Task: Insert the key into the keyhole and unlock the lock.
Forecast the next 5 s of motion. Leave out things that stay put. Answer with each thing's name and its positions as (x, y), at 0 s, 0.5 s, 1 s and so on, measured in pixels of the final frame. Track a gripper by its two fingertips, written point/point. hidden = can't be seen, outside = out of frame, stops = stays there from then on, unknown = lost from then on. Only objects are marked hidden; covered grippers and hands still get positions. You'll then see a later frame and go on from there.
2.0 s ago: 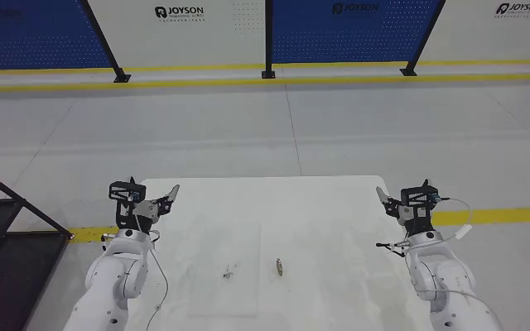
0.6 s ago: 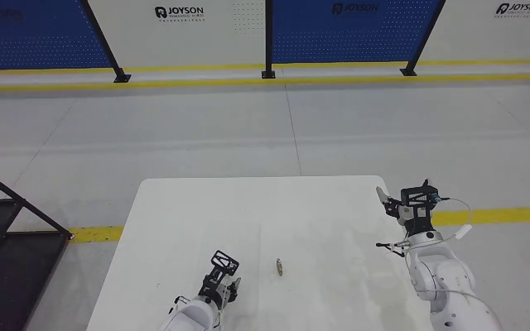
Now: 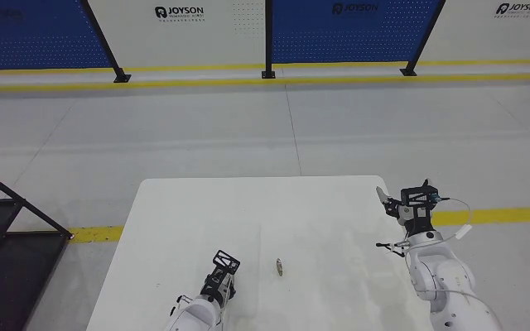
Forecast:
brass padlock: (279, 267) (279, 267) (279, 267) (279, 267) (279, 267) (279, 267) (279, 267) (279, 267) (279, 267) (282, 255) (285, 244)
left gripper: (226, 276)/(230, 276) (226, 274)/(230, 275) (225, 273)/(229, 273) (222, 258)/(225, 260) (220, 247)/(222, 249) (219, 245)/(222, 247) (219, 246)/(221, 247) (219, 246)/(221, 247) (219, 246)/(221, 247) (219, 242)/(221, 243) (219, 238)/(222, 239)
right gripper: (377, 186)/(427, 179) (377, 186)/(427, 179) (377, 186)/(427, 179) (377, 186)/(427, 179) (354, 205)/(397, 191) (316, 240)/(352, 218) (276, 279)/(305, 248) (272, 279)/(289, 260) (277, 270)/(282, 266) (279, 257)/(283, 253) (280, 244)/(285, 240)

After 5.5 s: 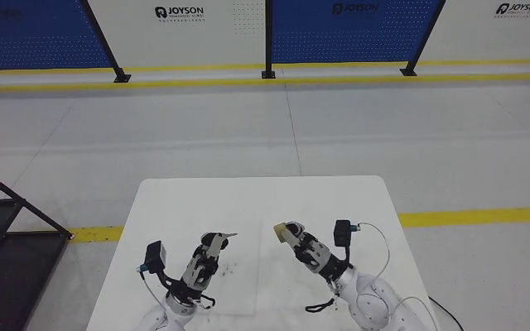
small metal key: (229, 235) (248, 237) (262, 239) (268, 239) (271, 238) (272, 236) (274, 235) (276, 236) (277, 236) (274, 239) (273, 241)
left gripper: (219, 234)/(222, 235) (238, 236)/(241, 236) (252, 237)/(254, 237) (258, 237)/(260, 238) (261, 237)/(263, 237) (263, 236)/(265, 236) (265, 234)/(267, 234) (268, 234)/(270, 234) (266, 232)/(268, 237) (264, 236)/(266, 240) (264, 239)/(267, 241)

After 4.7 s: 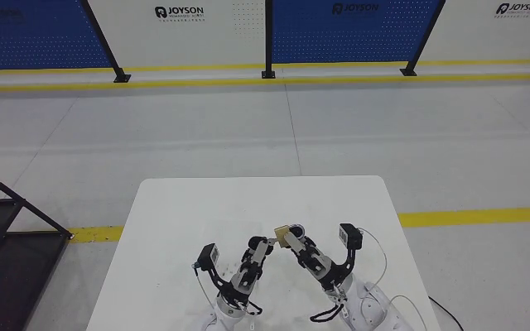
left gripper: (263, 238)/(266, 241) (265, 239)/(268, 241) (266, 241)/(269, 242) (266, 240)/(270, 246) (265, 239)/(271, 250) (266, 243)/(271, 248) (267, 245)/(270, 247) (268, 247)/(271, 248) stops
right gripper: (286, 234)/(291, 231) (282, 235)/(287, 231) (280, 236)/(285, 232) (280, 236)/(286, 232) (281, 237)/(287, 232) (280, 238)/(286, 234) (278, 240)/(284, 236) stops

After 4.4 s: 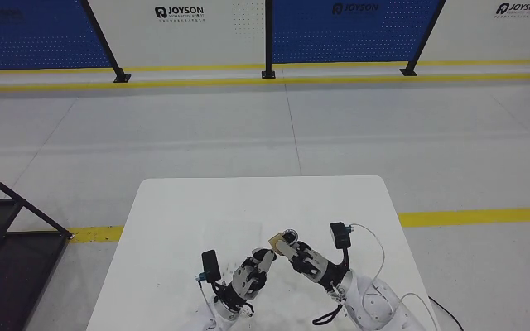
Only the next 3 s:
small metal key: (273, 249) (273, 248) (273, 247) (271, 247) (263, 247) (237, 283) (241, 277)
brass padlock: (282, 242) (283, 241) (283, 240) (281, 240) (271, 240) (239, 274) (248, 271)
left gripper: (270, 250)/(272, 252) (269, 249)/(272, 251) (269, 249)/(271, 250) (259, 246)/(266, 253) (210, 235)/(243, 266) (152, 242)/(190, 265) (160, 237)/(199, 261)
right gripper: (277, 242)/(283, 237) (277, 242)/(283, 237) (277, 242)/(283, 237) (276, 242)/(281, 237) (267, 242)/(272, 237) (237, 277)/(239, 271) (233, 283)/(252, 260)

